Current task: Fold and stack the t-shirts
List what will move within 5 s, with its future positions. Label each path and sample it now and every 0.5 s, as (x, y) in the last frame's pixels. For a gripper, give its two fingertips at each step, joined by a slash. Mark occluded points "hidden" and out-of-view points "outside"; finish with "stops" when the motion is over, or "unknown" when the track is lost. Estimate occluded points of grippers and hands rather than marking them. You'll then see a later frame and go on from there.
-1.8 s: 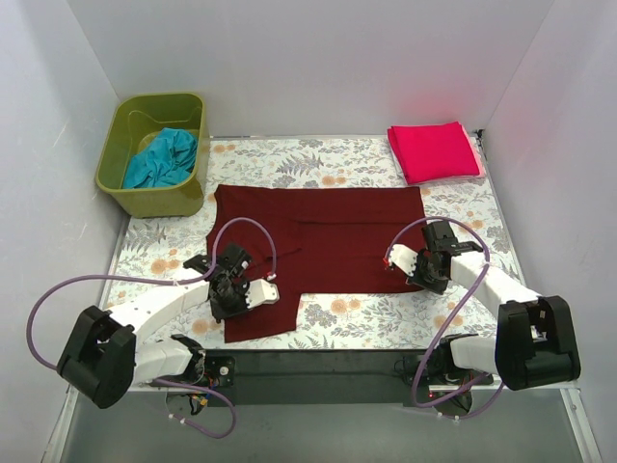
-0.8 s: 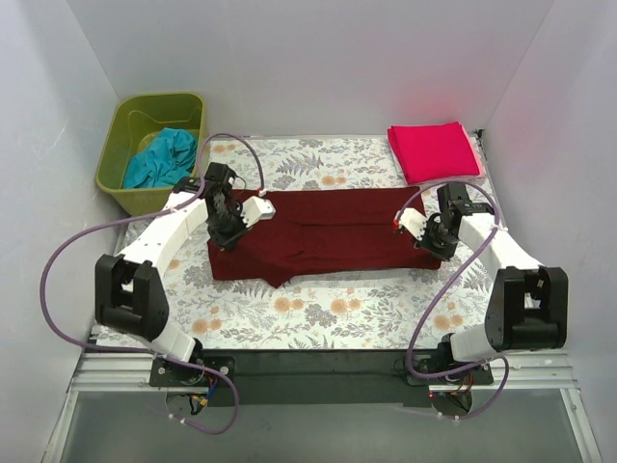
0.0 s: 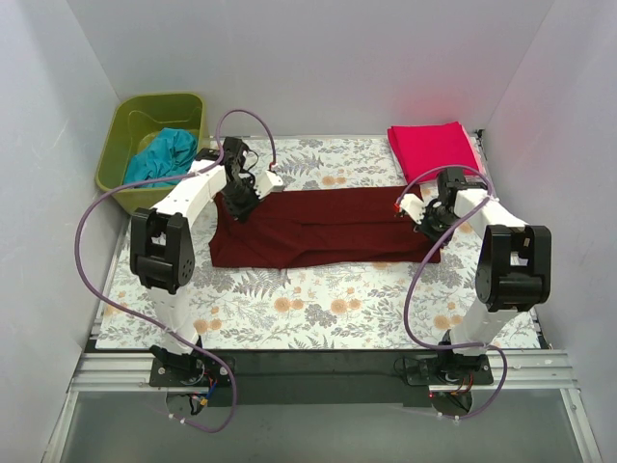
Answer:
robot's left gripper: (249, 229)/(249, 229) (249, 218)/(249, 218) (251, 215)/(251, 215) (251, 214)/(251, 214) (251, 214)/(251, 214) (233, 211)/(245, 212) (229, 254)/(242, 250) (231, 259)/(234, 258) (225, 270)/(228, 269) (252, 226)/(258, 225) (286, 249)/(288, 249)
robot's right gripper: (434, 243)/(434, 243) (433, 237)/(433, 237) (432, 235)/(432, 235) (431, 235)/(431, 235) (431, 233)/(431, 233) (441, 223)/(453, 209) (434, 240)/(446, 235) (432, 250)/(440, 246) (438, 267)/(442, 265) (437, 229)/(442, 226) (413, 222)/(417, 219)

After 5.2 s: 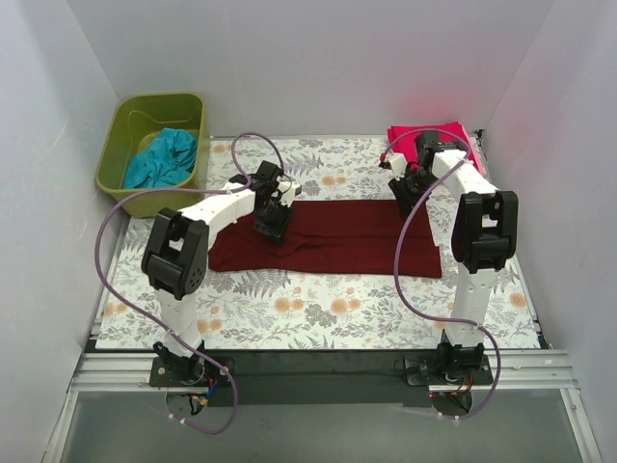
robot's left gripper: (282, 246)/(288, 244) (260, 259)/(266, 257) (248, 235)/(253, 233) (255, 208)/(266, 204) (291, 225)/(300, 228) (292, 233)/(300, 237) (295, 233)/(303, 237) (295, 231)/(303, 236) (298, 232)/(305, 237) (299, 234)/(305, 239) (299, 243)/(300, 245)
robot's right gripper: (402, 215)/(406, 212) (400, 222)/(403, 220) (406, 243)/(409, 239) (410, 255)/(415, 248) (410, 288)/(415, 281) (410, 295)/(416, 288) (409, 298)/(415, 292) (410, 298)/(410, 297) stops

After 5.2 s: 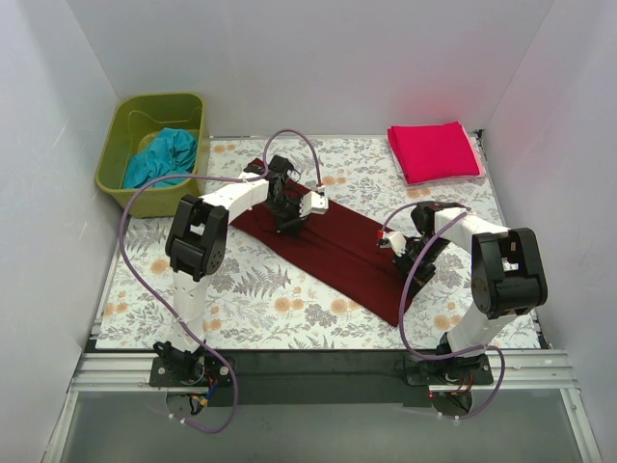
robot's left gripper: (300, 244)/(300, 244) (300, 237)/(300, 237) (297, 237)/(297, 237) (296, 236)/(296, 236) (290, 219)/(299, 222) (272, 229)/(281, 228) (278, 212)/(286, 210) (287, 190)/(300, 187) (286, 215)/(296, 211) (283, 237)/(293, 233) (262, 221)/(282, 228)
robot's right gripper: (410, 298)/(410, 298) (410, 292)/(410, 292) (411, 290)/(411, 290) (411, 291)/(411, 291) (408, 270)/(412, 265) (398, 253)/(400, 250) (392, 279)/(393, 277) (343, 289)/(345, 285) (359, 296)/(359, 296) (348, 315)/(349, 314) (347, 262)/(350, 223)

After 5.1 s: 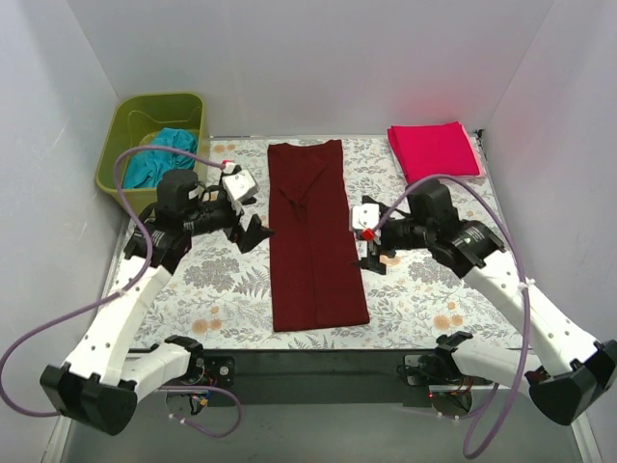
maroon t-shirt: (314, 238) (314, 238) (314, 238) (314, 238) (314, 238) (314, 239) (313, 240) (314, 238) (314, 224) (313, 216) (312, 211)
robot's left gripper: (262, 221)/(282, 231) (266, 334)/(272, 347) (274, 335)/(279, 345) (279, 327)/(285, 341) (282, 333)/(286, 345) (286, 338)/(286, 338) (287, 336)/(287, 336) (286, 318)/(286, 318) (288, 258)/(288, 258) (285, 228)/(285, 228) (284, 221)/(284, 221)
robot's right gripper: (347, 260)/(349, 221) (361, 320)/(352, 298) (362, 326)/(356, 316) (356, 323)/(353, 316) (353, 318)/(353, 318) (358, 318)/(358, 318) (360, 316)/(360, 316) (354, 306)/(354, 306) (354, 248)/(354, 248) (345, 215)/(345, 215) (343, 211)/(343, 211)

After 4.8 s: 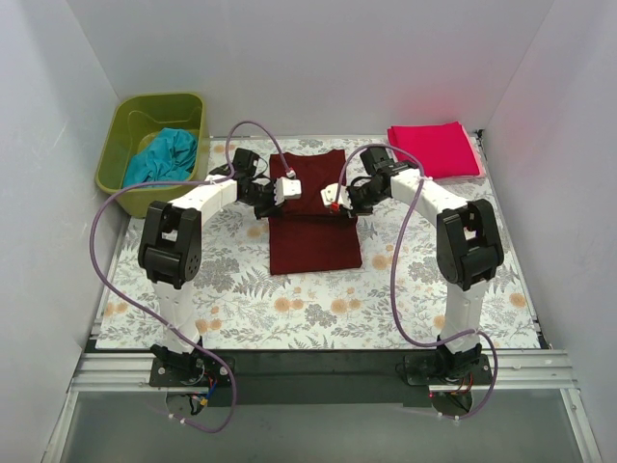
robot's left gripper: (284, 223)/(284, 223) (284, 219)/(284, 219) (274, 198)/(286, 201) (301, 255)/(312, 232) (307, 265)/(316, 238) (295, 276)/(301, 249) (297, 230)/(304, 206) (288, 215)/(289, 196) (273, 215)/(282, 200) (275, 270)/(281, 277) (276, 273)/(281, 280)
robot's right gripper: (344, 213)/(344, 213) (343, 209)/(342, 209) (344, 178)/(349, 154) (327, 248)/(338, 244) (315, 255)/(327, 260) (326, 265)/(335, 270) (322, 220)/(329, 220) (322, 211)/(329, 213) (332, 194)/(341, 183) (342, 265)/(342, 252) (345, 266)/(345, 254)

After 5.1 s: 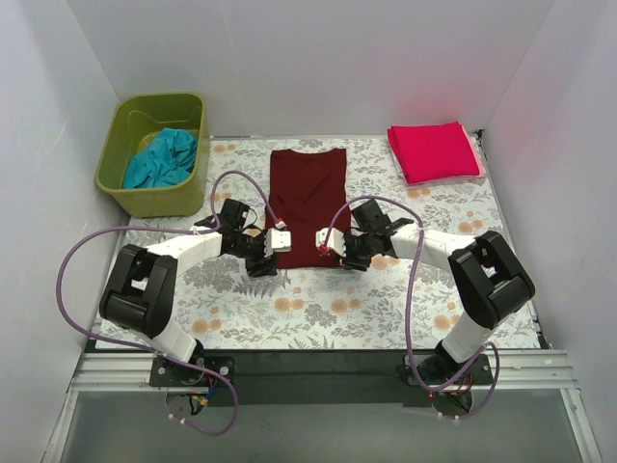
maroon t-shirt: (308, 209) (308, 209) (308, 206) (308, 198) (317, 228) (317, 267) (312, 263) (313, 285) (313, 288) stops
robot's left gripper: (276, 273)/(281, 280) (277, 274)/(279, 277) (278, 274)/(278, 274) (280, 250)/(280, 250) (278, 270)/(278, 270) (286, 244)/(286, 244) (281, 237)/(281, 237) (278, 266)/(279, 266) (295, 250)/(303, 252) (313, 263)/(319, 265) (315, 265)/(315, 265)
robot's right gripper: (345, 267)/(345, 255) (345, 268)/(345, 255) (343, 261)/(343, 261) (347, 233)/(347, 233) (360, 266)/(360, 266) (364, 252)/(364, 252) (349, 238)/(349, 238) (351, 260)/(351, 260) (343, 229)/(344, 227) (335, 241)/(336, 240) (322, 245)/(323, 245)

